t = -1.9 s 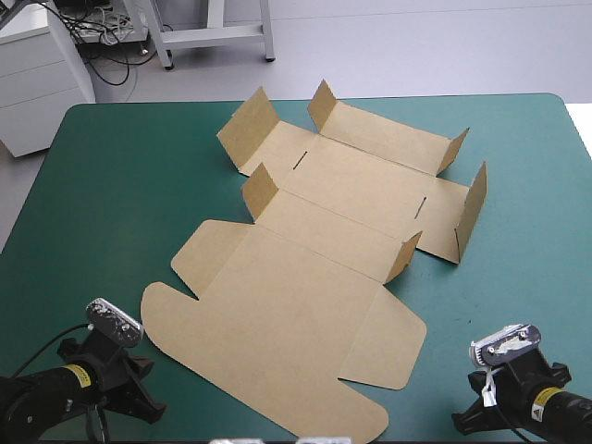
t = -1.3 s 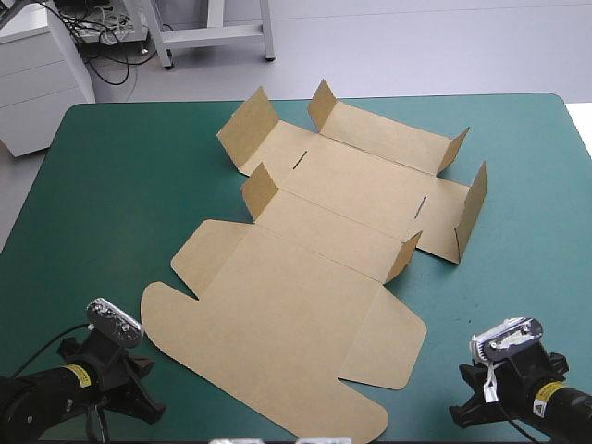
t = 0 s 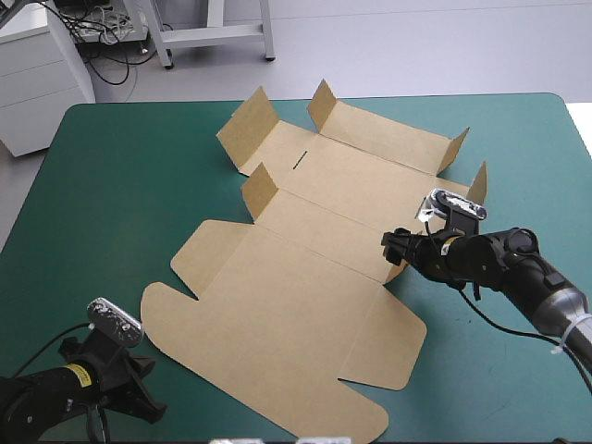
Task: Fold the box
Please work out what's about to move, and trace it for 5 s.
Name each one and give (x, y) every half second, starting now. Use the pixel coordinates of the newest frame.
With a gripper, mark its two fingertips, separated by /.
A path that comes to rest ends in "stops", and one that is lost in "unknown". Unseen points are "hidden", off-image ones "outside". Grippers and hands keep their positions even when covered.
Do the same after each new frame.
brown cardboard box: (317, 261) (317, 261) (317, 261) (314, 268) (343, 258) (362, 255) (343, 260) (330, 273) (328, 278) (331, 299) (331, 302)
left gripper: (148, 359)/(154, 364) (148, 359)/(154, 364) (148, 359)/(154, 364) (148, 360)/(154, 364) (148, 360)/(154, 364) (148, 360)/(154, 364) (143, 342)/(149, 347) (135, 323)/(141, 327) (134, 320)/(140, 325) (134, 320)/(140, 325) (134, 314)/(140, 318)
right gripper: (387, 258)/(397, 235) (392, 253)/(404, 232) (396, 253)/(401, 245) (398, 252)/(402, 248) (410, 199)/(414, 195) (410, 173)/(413, 169) (374, 171)/(377, 166) (329, 182)/(330, 177) (321, 186)/(322, 181) (316, 185)/(324, 154) (396, 170)/(415, 140)

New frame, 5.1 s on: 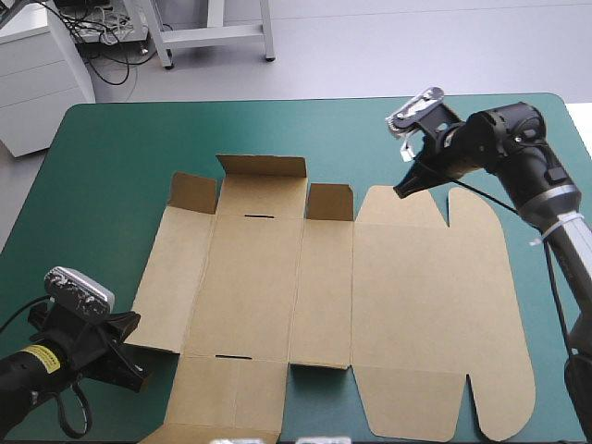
left gripper: (134, 313)/(140, 317) (131, 310)/(137, 315) (130, 308)/(136, 313) (136, 303)/(141, 308) (150, 294)/(157, 300) (171, 281)/(180, 291) (153, 269)/(155, 277) (149, 269)/(142, 280) (158, 278)/(146, 293) (170, 283)/(157, 298) (182, 286)/(165, 301)
right gripper: (407, 168)/(427, 139) (469, 223)/(492, 193) (493, 295)/(511, 265) (493, 338)/(507, 307) (493, 350)/(507, 319) stops

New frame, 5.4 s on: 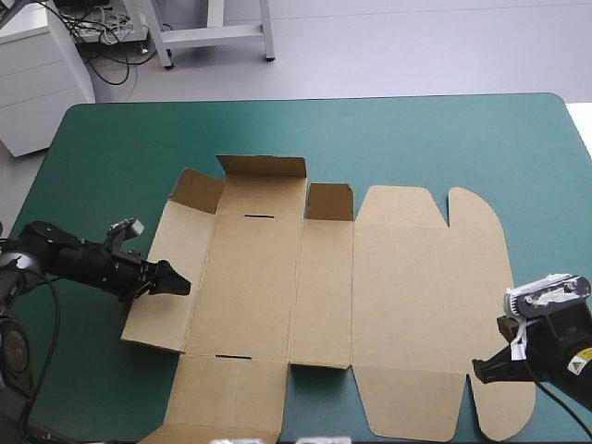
brown cardboard box: (331, 302) (332, 301) (333, 301) (331, 297) (327, 281) (326, 267) (331, 275) (334, 285) (314, 304) (313, 308) (311, 312)
left gripper: (191, 289)/(172, 303) (193, 293)/(178, 305) (188, 295)/(181, 302) (183, 284)/(180, 288) (195, 229)/(191, 229) (220, 176)/(217, 172) (261, 182)/(259, 178) (296, 190)/(296, 185) (280, 217)/(280, 211) (279, 224)/(279, 218) (279, 231)/(279, 225)
right gripper: (490, 351)/(503, 319) (490, 351)/(503, 319) (490, 351)/(503, 319) (490, 351)/(503, 319) (493, 348)/(506, 314) (497, 345)/(509, 309) (497, 346)/(509, 311) (498, 348)/(510, 313) (498, 346)/(510, 311) (500, 318)/(508, 281) (503, 289)/(507, 251)

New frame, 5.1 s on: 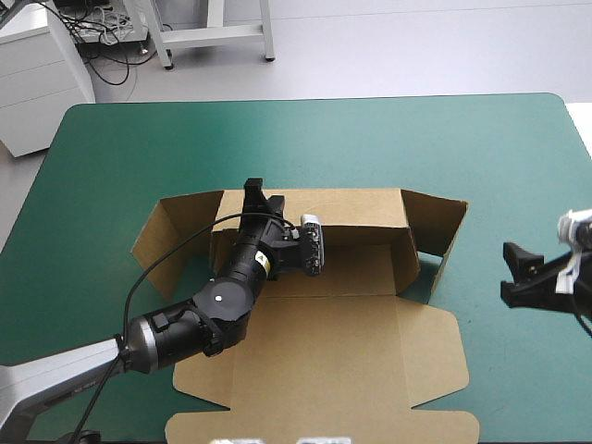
right gripper: (503, 284)/(507, 245) (484, 208)/(485, 176) (442, 168)/(448, 151) (435, 181)/(438, 169) (435, 198)/(436, 188) (434, 214)/(434, 207) (422, 229)/(422, 222) (410, 250)/(410, 243) (401, 257)/(404, 248) (392, 256)/(400, 242) (384, 254)/(397, 237)

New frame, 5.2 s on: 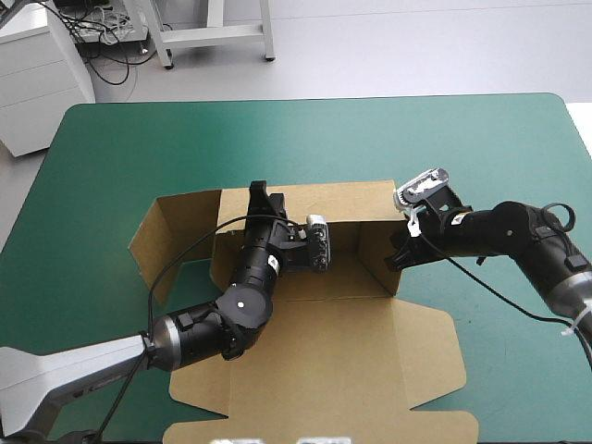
brown cardboard box: (303, 313) (322, 310) (342, 308) (348, 307) (348, 308) (346, 309) (343, 310) (341, 309) (344, 287) stops
left gripper: (278, 227)/(278, 221) (290, 237)/(289, 210) (303, 248)/(301, 200) (284, 236)/(264, 186) (206, 201)/(178, 166) (138, 210)/(118, 185) (117, 241)/(99, 216) (115, 242)/(95, 217) (115, 244)/(95, 219) (114, 247)/(94, 223) (113, 249)/(94, 226)
right gripper: (381, 253)/(396, 235) (391, 242)/(401, 230) (401, 231)/(407, 225) (404, 228)/(409, 224) (404, 228)/(409, 224) (404, 229)/(409, 225) (404, 227)/(408, 223) (402, 216)/(407, 212) (384, 170)/(391, 167) (375, 180)/(393, 175) (379, 184)/(394, 181)

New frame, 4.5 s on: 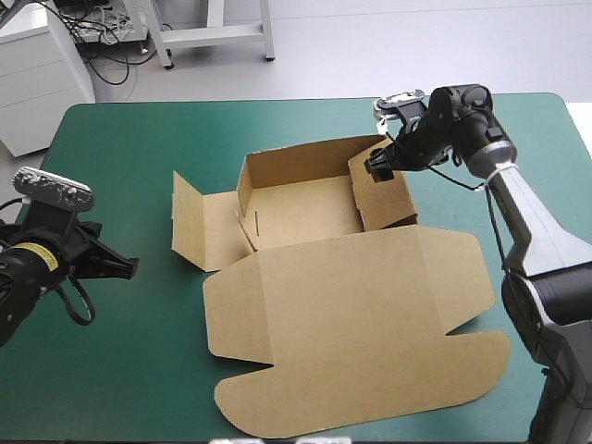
brown cardboard box: (341, 286) (342, 286) (342, 286) (343, 287) (365, 275) (387, 264) (408, 253) (397, 251) (385, 249) (372, 252) (364, 253)
left gripper: (114, 247)/(94, 223) (113, 249)/(94, 225) (113, 251)/(94, 228) (113, 253)/(93, 230) (112, 252)/(93, 230) (112, 251)/(92, 229) (112, 250)/(93, 228) (144, 243)/(133, 228) (174, 237)/(171, 228) (183, 238)/(179, 229) (187, 239)/(183, 230)
right gripper: (375, 179)/(393, 175) (379, 184)/(394, 180) (383, 189)/(395, 186) (388, 193)/(396, 191) (427, 179)/(435, 176) (466, 165)/(474, 161) (504, 151)/(511, 146) (498, 150)/(505, 146) (491, 150)/(499, 146) (480, 157)/(487, 152) (474, 160)/(481, 155)

